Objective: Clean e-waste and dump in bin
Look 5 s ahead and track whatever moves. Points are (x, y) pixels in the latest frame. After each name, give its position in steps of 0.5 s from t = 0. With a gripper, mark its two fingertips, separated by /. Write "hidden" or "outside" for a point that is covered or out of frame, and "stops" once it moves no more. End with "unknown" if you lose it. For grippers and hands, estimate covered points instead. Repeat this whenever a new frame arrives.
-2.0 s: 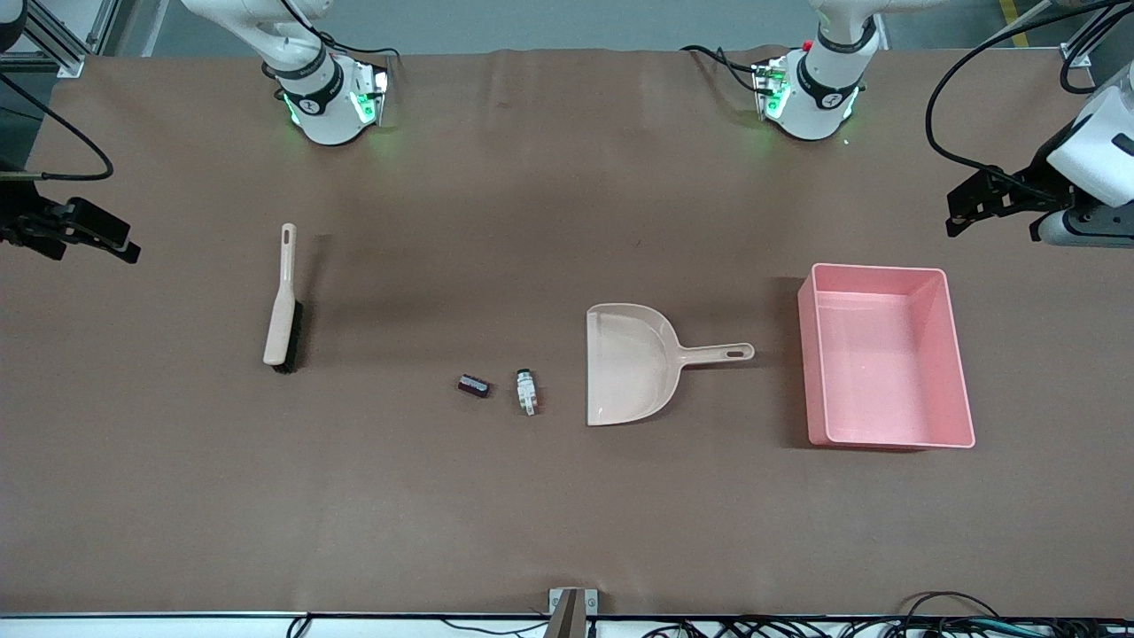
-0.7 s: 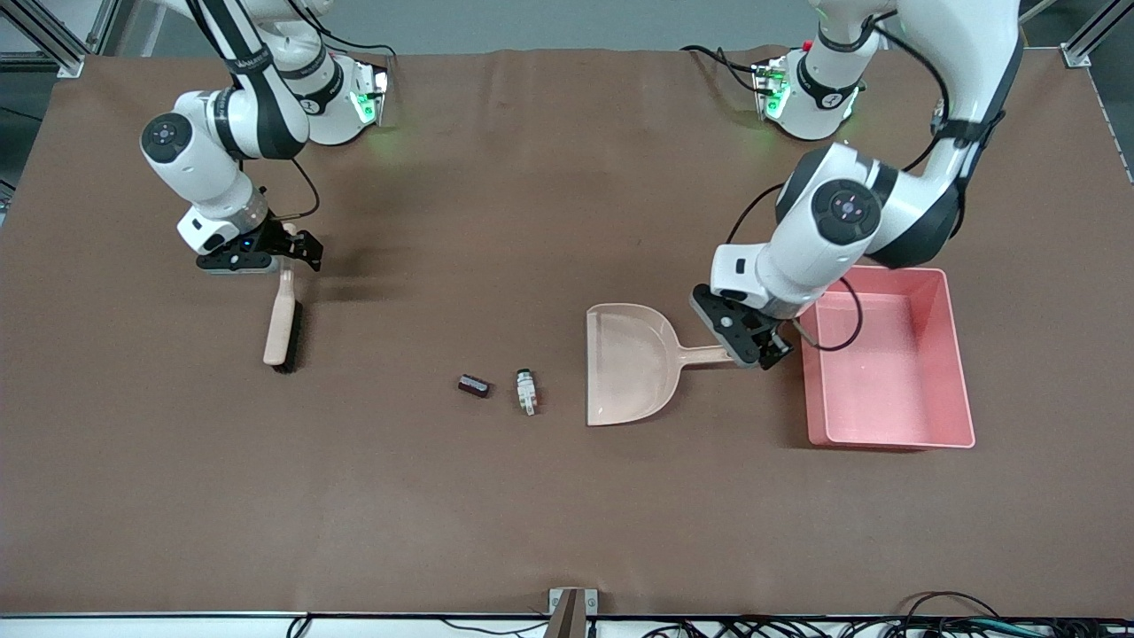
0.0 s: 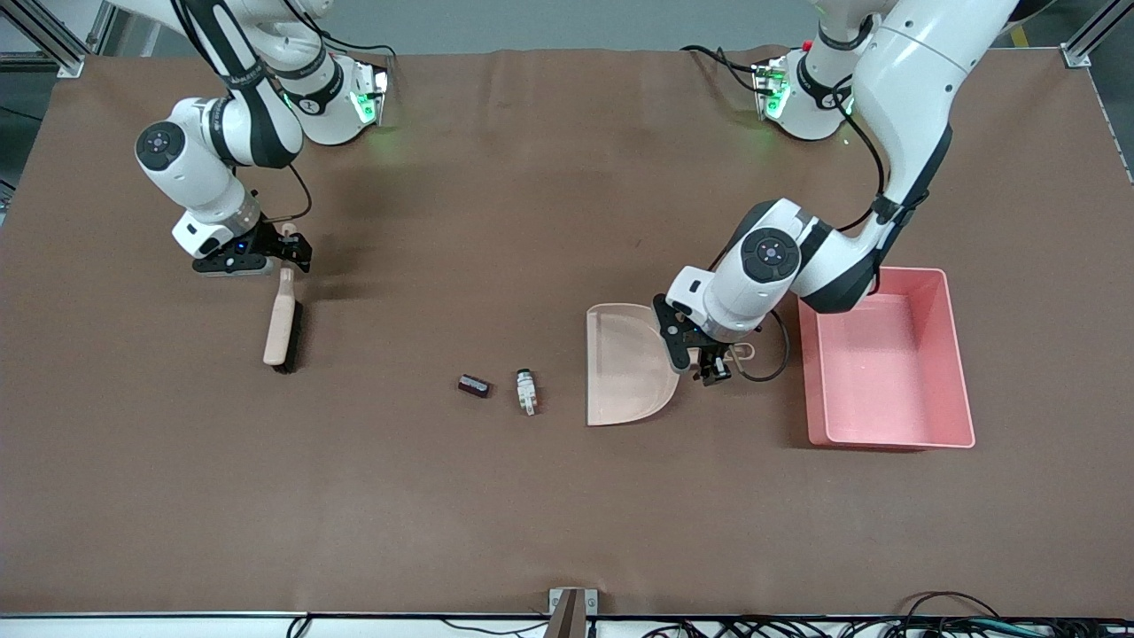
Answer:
beige hand brush: (283, 305) (282, 305) (326, 309) (402, 323) (451, 340) (505, 334) (565, 321) (568, 328) (529, 360) (511, 381) (529, 377)
black cylindrical capacitor: (473, 385) (473, 385) (473, 385) (473, 385) (474, 385) (516, 382) (565, 380) (559, 379) (553, 379) (555, 379) (562, 379)
white and orange electrical switch: (526, 392) (526, 392) (526, 392) (526, 392) (526, 392) (541, 397) (554, 401) stops
robot's left gripper: (685, 344)/(697, 377) (685, 351)/(694, 382) (686, 353)/(694, 384) (682, 348)/(688, 379) (688, 344)/(692, 375) (680, 348)/(683, 376) (679, 358)/(680, 373) (673, 358)/(674, 374) stops
robot's right gripper: (268, 271)/(304, 269) (282, 270)/(294, 270) (314, 275)/(326, 275) (415, 286)/(426, 285) (452, 307)/(463, 307) (511, 301)/(522, 301) (573, 274)/(585, 275) (586, 268)/(599, 271) (523, 310)/(536, 311) (498, 342)/(512, 342) (519, 331)/(531, 330)

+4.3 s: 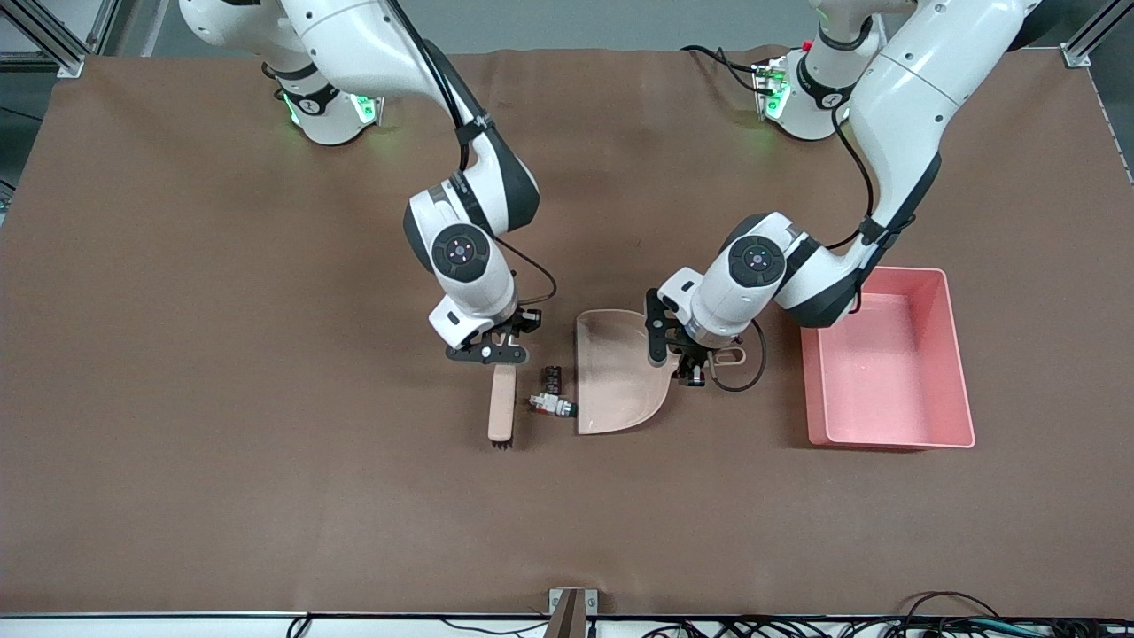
beige hand brush: (503, 383) (522, 378) (545, 367) (578, 342) (532, 356) (429, 337) (322, 313) (286, 304) stops
beige dustpan: (638, 369) (634, 368) (630, 367) (629, 367) (629, 373) (638, 382) (648, 391) (720, 401) (831, 411) (932, 385) (983, 351)
black cylindrical capacitor: (553, 379) (559, 379) (575, 368) (605, 339) (611, 340) (624, 345) (638, 350) (703, 357) (806, 364) (902, 356) (944, 348)
white and orange electrical switch: (553, 406) (557, 405) (572, 401) (603, 393) (608, 400) (617, 409) (626, 418) (698, 430) (814, 441) (914, 415) (957, 385)
robot's left gripper: (675, 360)/(676, 376) (667, 356)/(669, 373) (666, 357)/(668, 373) (664, 357)/(666, 373) (665, 364)/(667, 380) (665, 376)/(666, 392) (678, 386)/(680, 402) (753, 394)/(756, 413) (880, 400)/(887, 419) (984, 372)/(991, 391) (1044, 334)/(1050, 353)
robot's right gripper: (502, 333)/(515, 333) (509, 337)/(522, 336) (528, 324)/(541, 323) (569, 290)/(581, 289) (530, 295)/(544, 295) (410, 287)/(423, 289) (317, 271)/(329, 273) (290, 267)/(302, 268) (278, 272)/(304, 274) (235, 283)/(281, 287) (103, 251)/(163, 255)

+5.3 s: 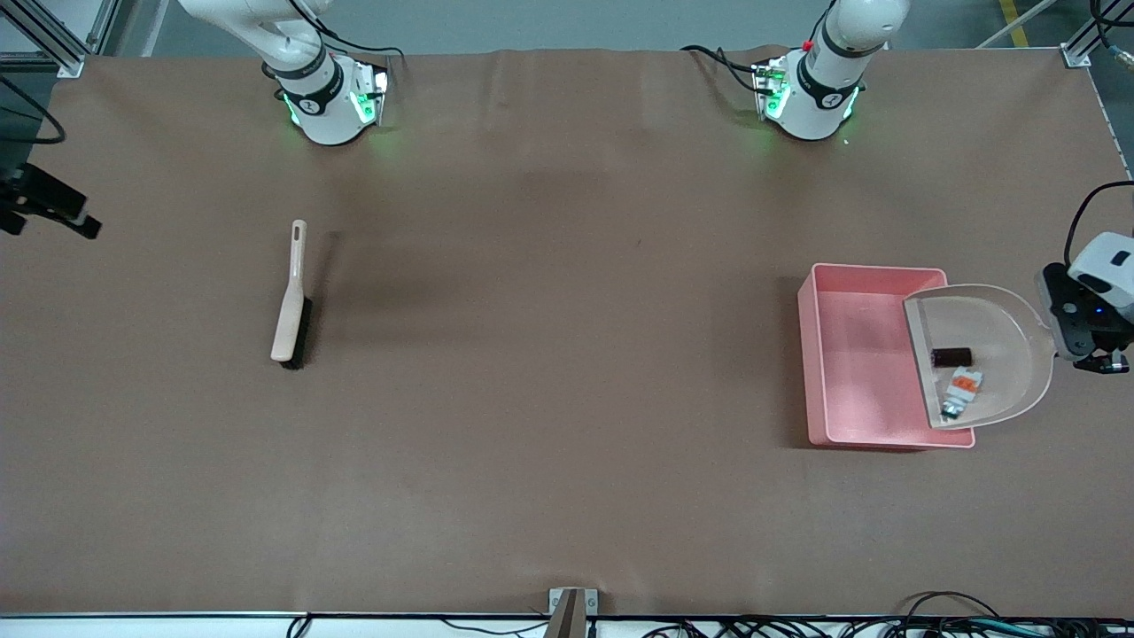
beige dustpan: (994, 353) (981, 364) (924, 384) (839, 395) (738, 394) (695, 391) (666, 387) (656, 384) stops
black cylindrical capacitor: (952, 356) (836, 408) hidden hidden (835, 407) stops
white and orange electrical switch: (960, 393) (843, 429) hidden hidden (847, 431) stops
robot's left gripper: (1053, 334)/(1059, 354) (1039, 350)/(1044, 370) (1016, 372)/(1020, 394) (884, 389)/(885, 410) (775, 386)/(776, 405) (728, 378)/(730, 396) (700, 380)/(701, 397) (697, 376)/(697, 397) (715, 366)/(732, 414) (789, 366)/(838, 404) (858, 316)/(926, 327)

